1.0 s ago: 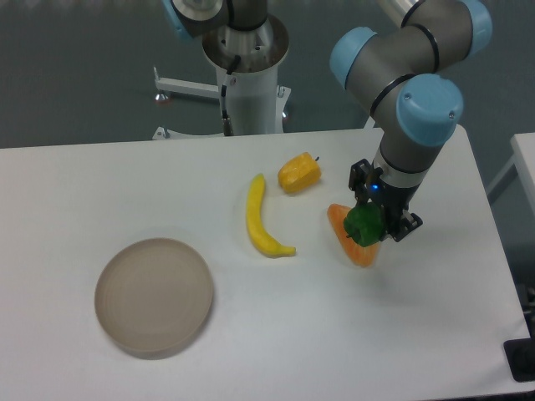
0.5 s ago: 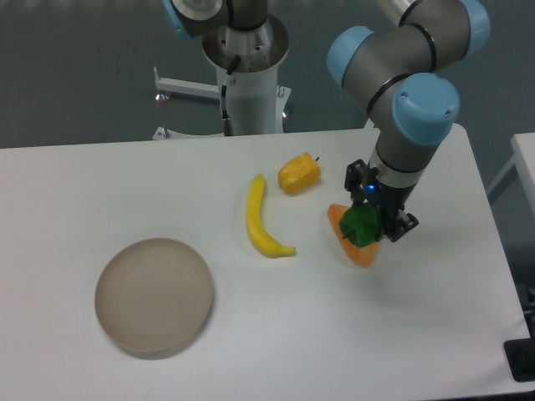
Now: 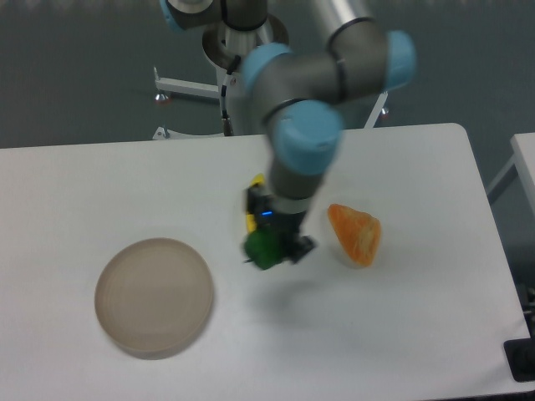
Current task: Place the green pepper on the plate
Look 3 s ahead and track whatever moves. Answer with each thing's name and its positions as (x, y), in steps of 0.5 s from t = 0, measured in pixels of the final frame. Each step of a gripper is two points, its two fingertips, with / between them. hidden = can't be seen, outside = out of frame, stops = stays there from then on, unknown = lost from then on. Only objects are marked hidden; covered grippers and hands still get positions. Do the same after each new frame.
green bell pepper: (267, 248) (190, 266) (150, 280) (155, 286) stops
robot gripper: (284, 259)/(257, 233) (206, 280)/(180, 252) (163, 295)/(139, 266) (184, 297)/(161, 265) (269, 274)/(240, 238) (354, 252)/(320, 212) (380, 253)/(348, 209)

